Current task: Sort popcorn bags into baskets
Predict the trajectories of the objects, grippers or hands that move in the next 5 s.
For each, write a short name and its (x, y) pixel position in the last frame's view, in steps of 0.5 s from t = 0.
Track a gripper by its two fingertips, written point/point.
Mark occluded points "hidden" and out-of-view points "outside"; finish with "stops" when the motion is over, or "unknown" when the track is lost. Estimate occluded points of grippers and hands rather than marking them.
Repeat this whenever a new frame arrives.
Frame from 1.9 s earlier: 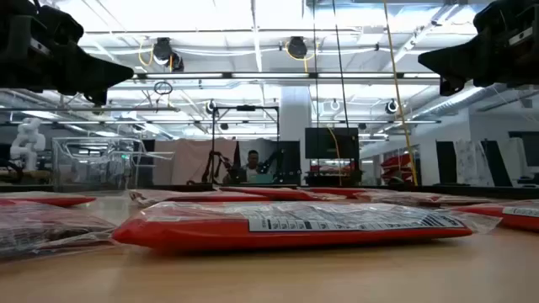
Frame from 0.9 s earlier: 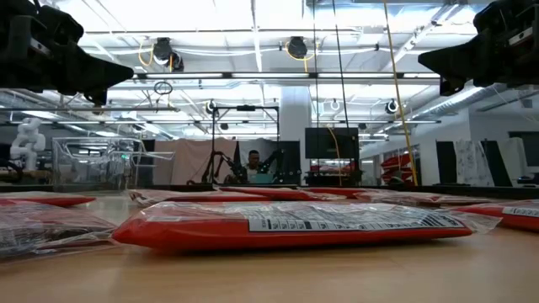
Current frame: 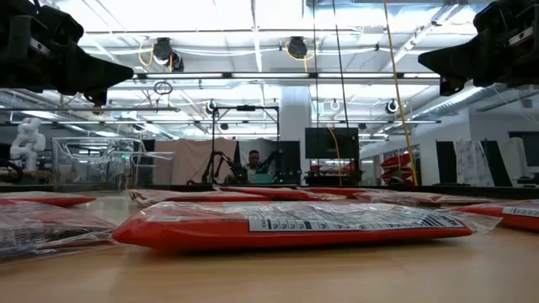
robot's left gripper: (133, 74)/(132, 73) (133, 74)/(132, 73) (133, 74)/(132, 73) (133, 74)/(132, 73) (133, 74)/(132, 73) (133, 74)/(132, 73) (134, 56)/(134, 56) (146, 15)/(146, 15) (197, 47)/(197, 47) (230, 66)/(230, 65) (236, 52)/(236, 52)
robot's right gripper: (422, 63)/(422, 63) (422, 63)/(422, 63) (422, 62)/(422, 62) (418, 64)/(418, 64) (413, 20)/(413, 20) (370, 42)/(370, 42) (356, 113)/(356, 113) (371, 143)/(371, 143) (380, 178)/(378, 171) (364, 198)/(362, 185) (358, 185)/(358, 185)

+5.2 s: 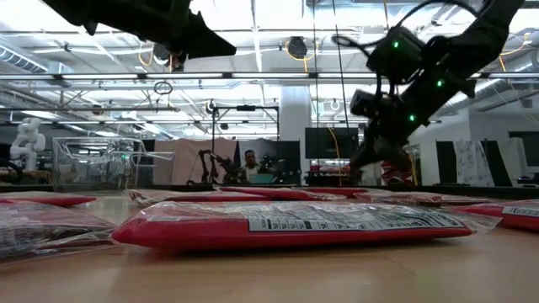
red popcorn bag: (335, 192) (335, 192) (334, 192) (333, 191) (328, 193) (328, 193) (325, 192) (324, 185) (324, 176) (325, 175) (322, 166)
robot's left gripper: (236, 52)/(236, 52) (245, 75)/(245, 75) (249, 80)/(249, 80) (248, 81)/(248, 81) (253, 88)/(255, 87) (253, 87)/(257, 85) (252, 90)/(256, 88) (249, 95)/(254, 94) (269, 121)/(276, 122) (304, 153)/(311, 165) (310, 149)/(315, 159)
robot's right gripper: (352, 166)/(352, 166) (383, 181)/(379, 174) (371, 200)/(362, 187) (347, 184)/(347, 183) (342, 180)/(342, 179) (348, 191)/(344, 180) (324, 203)/(323, 198) (316, 177)/(316, 177) (316, 158)/(316, 158) (319, 160)/(319, 160) (316, 139)/(316, 139)

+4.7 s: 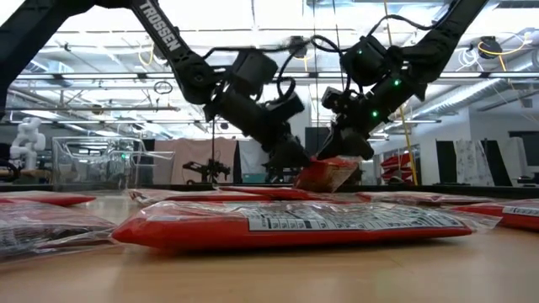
red popcorn bag: (325, 175) (320, 161) (305, 133) (307, 109) (309, 84) (307, 59) (304, 40) (304, 42) (304, 44) (304, 45) (300, 35)
robot's left gripper: (307, 152)/(312, 163) (313, 148)/(316, 153) (301, 118)/(301, 118) (300, 91)/(300, 92) (303, 65)/(303, 66) (268, 57)/(267, 56) (276, 41)/(280, 40) (277, 39)/(279, 40) (279, 38)/(281, 39) (280, 39)/(280, 39) (276, 28)/(276, 29)
robot's right gripper: (318, 158)/(318, 158) (315, 131)/(315, 131) (337, 108)/(338, 106) (335, 108)/(338, 107) (313, 94)/(314, 93) (308, 72)/(308, 72) (302, 56)/(302, 56) (302, 57)/(302, 57) (303, 58)/(303, 58) (303, 59)/(303, 59) (303, 68)/(304, 69)

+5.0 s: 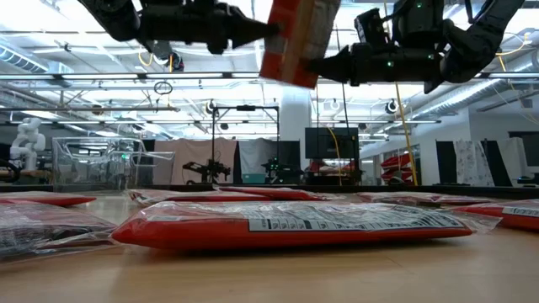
red popcorn bag: (300, 35) (256, 49) (215, 69) (192, 75) (178, 71) (156, 87) (122, 122) (96, 150) (93, 170) (101, 188) (102, 189)
robot's left gripper: (276, 28)/(276, 29) (235, 37)/(235, 38) (196, 67)/(195, 68) (185, 63)/(186, 64) (180, 47)/(181, 47) (154, 75)/(154, 76) (123, 107)/(124, 107) (106, 134)/(109, 136) (100, 147)/(104, 150) (119, 137)/(134, 146) (199, 94)/(208, 96)
robot's right gripper: (303, 68)/(304, 69) (306, 100)/(308, 99) (307, 105)/(309, 108) (306, 103)/(308, 107) (308, 107)/(309, 110) (311, 116)/(311, 117) (316, 119)/(314, 122) (327, 128)/(322, 131) (327, 127)/(321, 129) (327, 127)/(322, 130) (318, 125)/(318, 125)

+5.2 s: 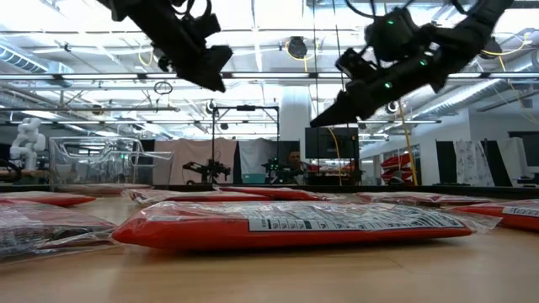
red popcorn bag: (280, 193) (280, 193) (280, 193) (280, 193) (278, 189) (277, 186) (280, 189) (280, 189) (278, 186) (272, 170) (267, 161)
robot's left gripper: (218, 88)/(226, 90) (226, 87)/(233, 87) (229, 88)/(236, 86) (229, 83)/(237, 81) (230, 85)/(237, 84) (226, 90)/(232, 89) (222, 95)/(228, 95) (223, 97)/(229, 98) (221, 100)/(227, 101) (235, 117)/(244, 126) (252, 141)/(263, 155)
robot's right gripper: (310, 125)/(312, 125) (289, 149)/(292, 144) (277, 171)/(279, 167) (281, 200)/(283, 196) (285, 202)/(285, 202) (286, 162)/(286, 162) (306, 169)/(305, 167) (314, 196)/(305, 185) (297, 189)/(296, 189) (298, 138)/(298, 138) (290, 129)/(290, 129)

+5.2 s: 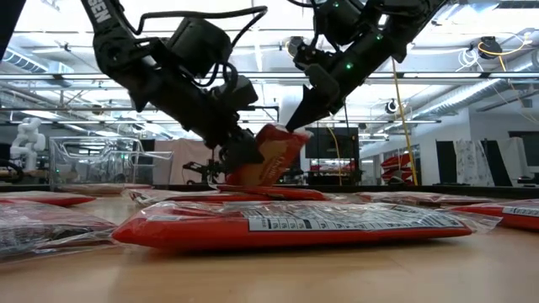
red popcorn bag: (266, 159) (264, 134) (243, 64) (258, 51) (239, 48) (196, 60) (153, 94) (130, 132) (121, 162) (122, 174) (118, 183)
robot's left gripper: (255, 149)/(263, 159) (266, 116)/(267, 117) (246, 52)/(248, 52) (262, 27)/(262, 26) (242, 38)/(243, 36) (200, 46)/(200, 44) (157, 87)/(158, 87) (133, 127)/(134, 127) (125, 152)/(129, 152) (122, 152)/(130, 152) (138, 152)/(144, 151)
robot's right gripper: (289, 128)/(289, 128) (284, 99)/(285, 100) (303, 67)/(306, 71) (294, 68)/(295, 78) (290, 82)/(290, 90) (295, 102)/(294, 109) (298, 99)/(294, 105) (300, 101)/(296, 107) stops

